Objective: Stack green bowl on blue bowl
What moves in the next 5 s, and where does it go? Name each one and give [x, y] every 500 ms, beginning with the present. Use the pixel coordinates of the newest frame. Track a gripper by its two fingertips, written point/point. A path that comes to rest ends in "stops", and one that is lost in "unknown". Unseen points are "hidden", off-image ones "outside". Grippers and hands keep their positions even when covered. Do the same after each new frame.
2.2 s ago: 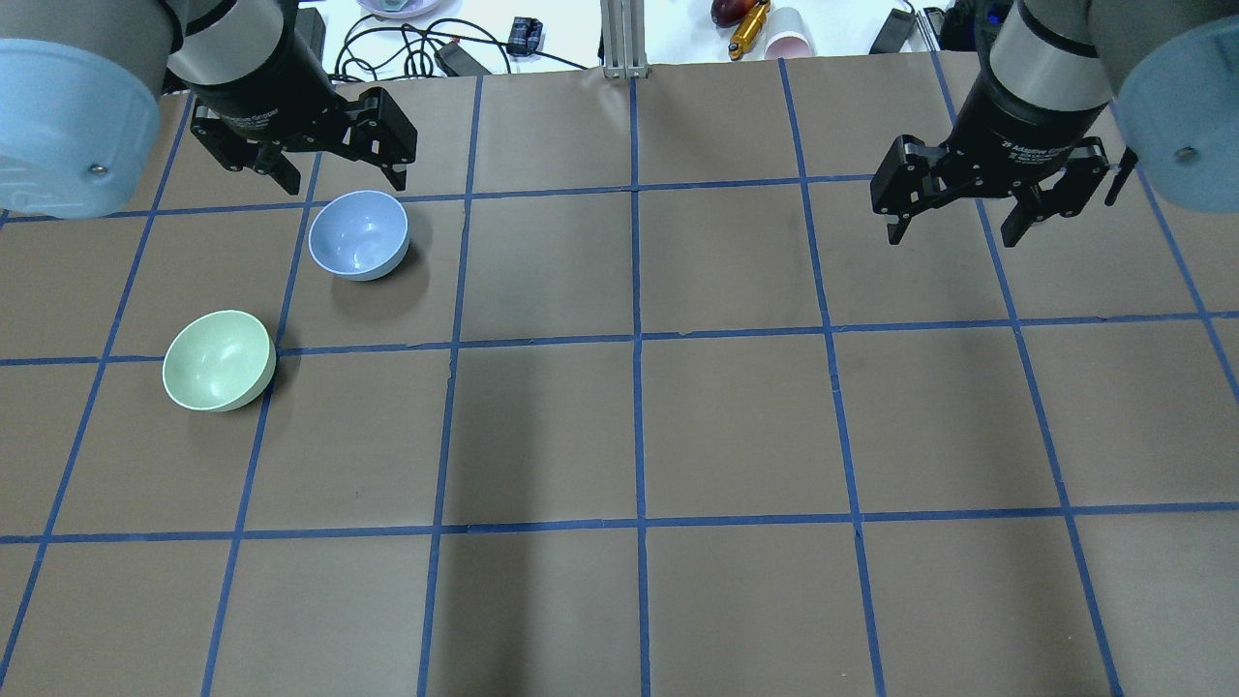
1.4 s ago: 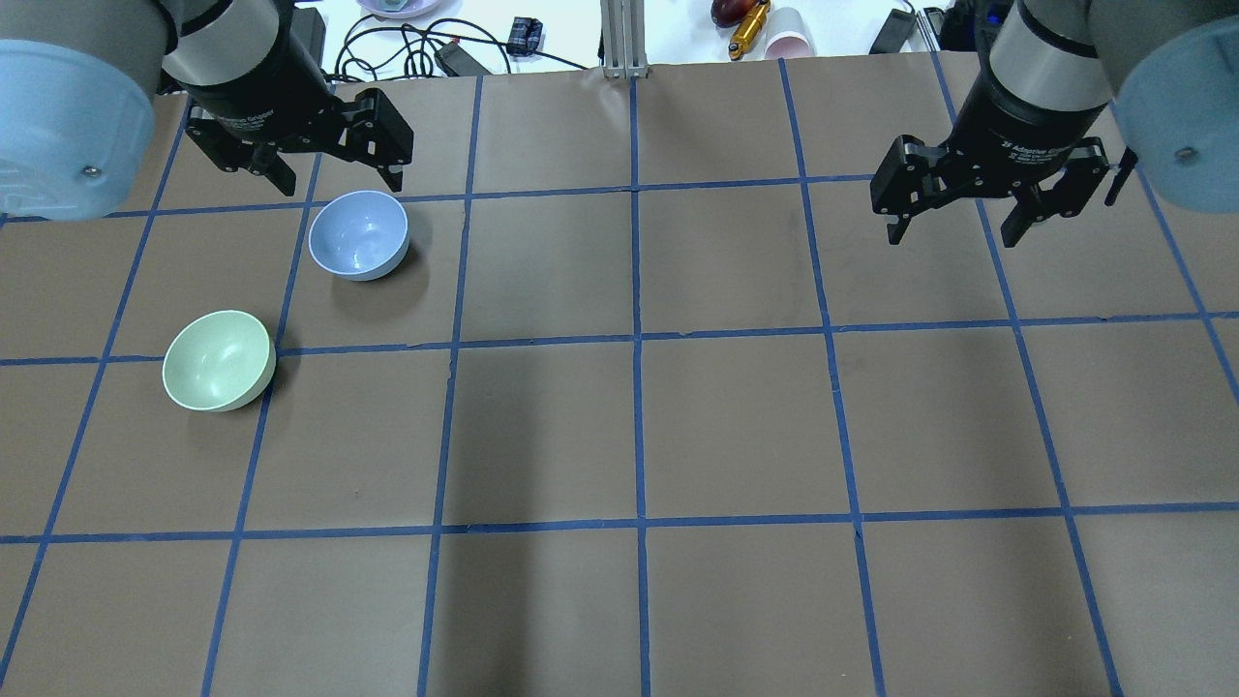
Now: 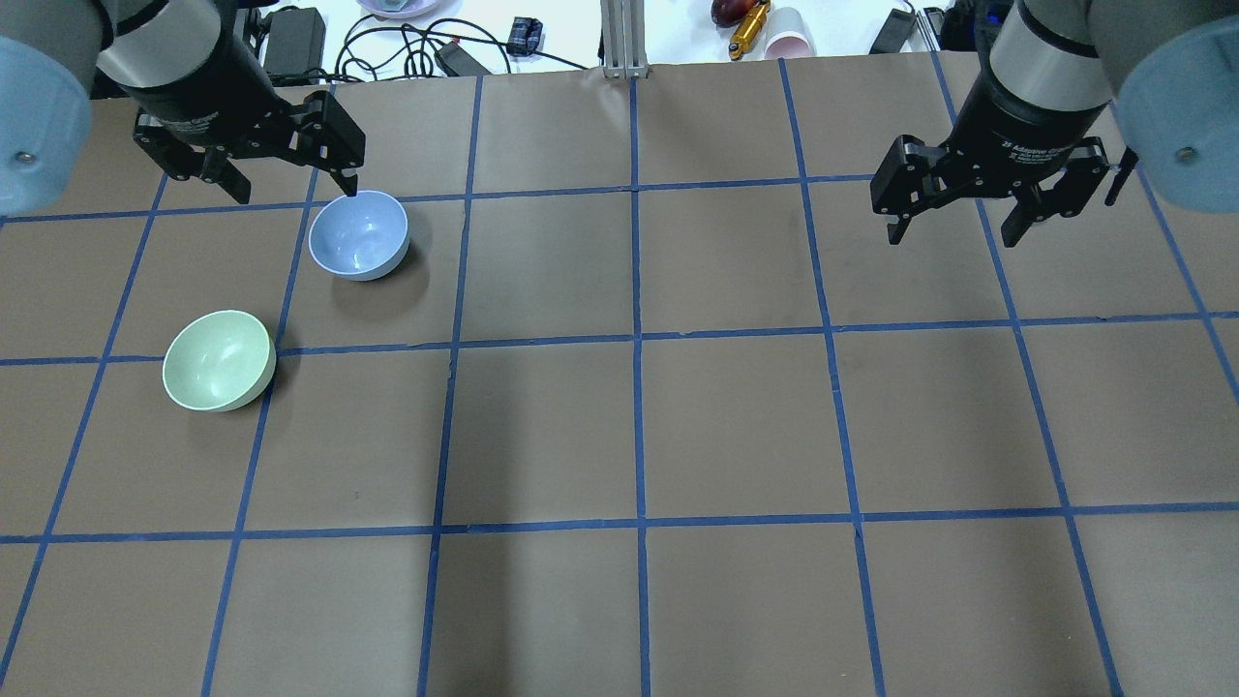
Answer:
robot's left gripper: [252, 195]/[350, 188] [171, 222]/[263, 209] [121, 276]/[201, 264] [103, 310]/[170, 304] [111, 331]/[168, 326] [144, 354]/[194, 347] [165, 373]/[214, 367] [173, 381]/[221, 373] [192, 382]/[216, 379] [201, 381]/[208, 380] [191, 372]/[195, 371]

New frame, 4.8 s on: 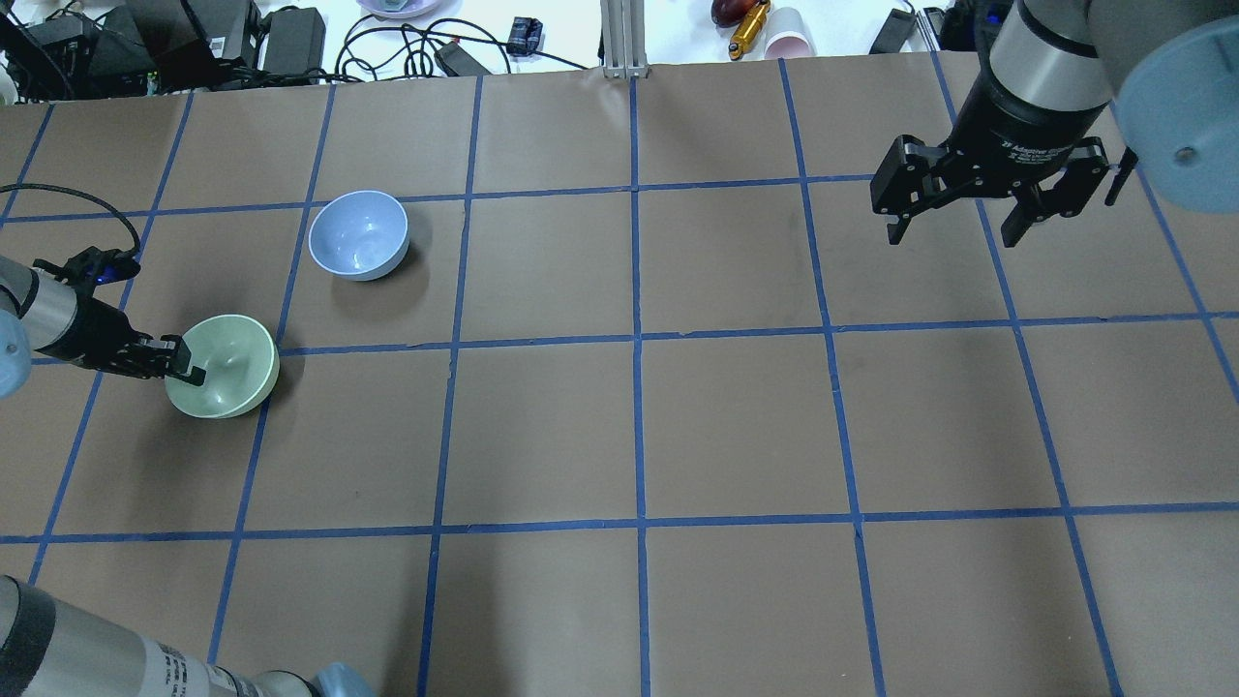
green bowl: [223, 366] [203, 348] [192, 303] [183, 255] [227, 219] [294, 189] [323, 191] [343, 199] [344, 207] [351, 221] [352, 225]
robot's left gripper: [199, 379]/[203, 378] [179, 360]/[183, 359] [157, 325]/[161, 325] [159, 271]/[163, 270] [219, 225]/[223, 224] [273, 209]/[277, 208] [302, 222]/[305, 220] [317, 224]/[321, 222] [315, 229]/[319, 228] [312, 234]/[322, 230] [287, 236]/[333, 217]

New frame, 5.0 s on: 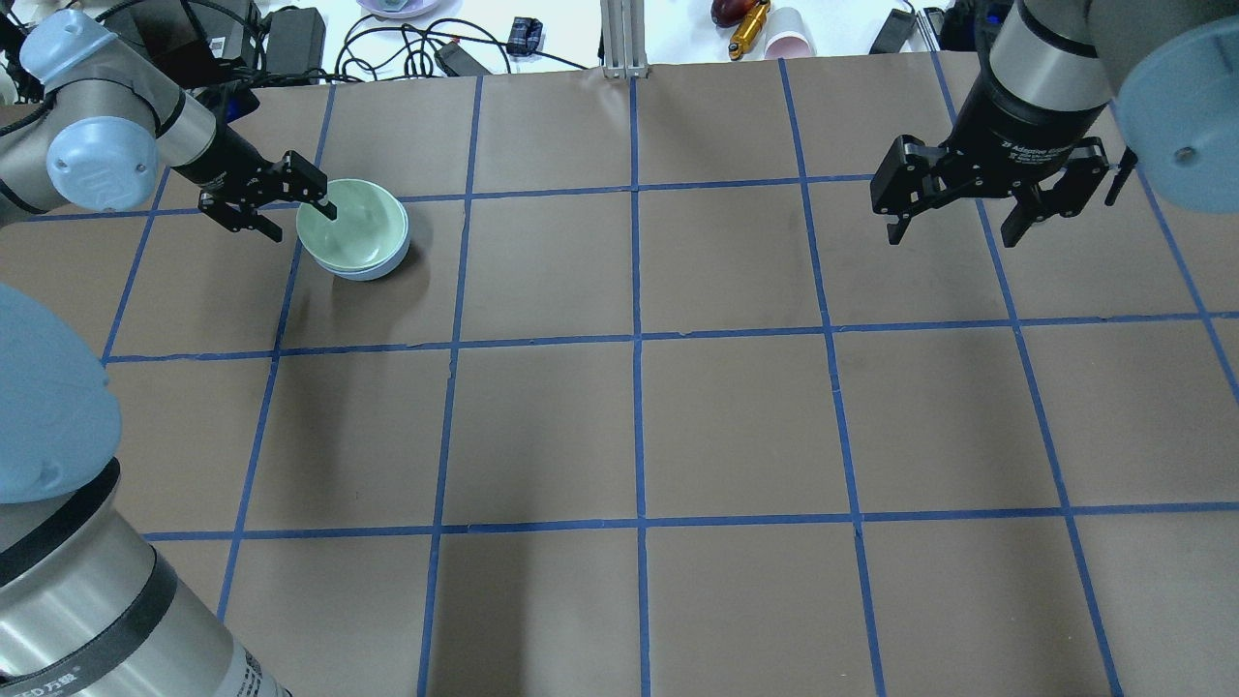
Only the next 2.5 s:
robot's left gripper: [285, 235]/[332, 215] [247, 211]/[309, 192] [264, 182]/[341, 163] [282, 174]/[376, 170] [269, 181]/[367, 178] [269, 183]/[367, 180]

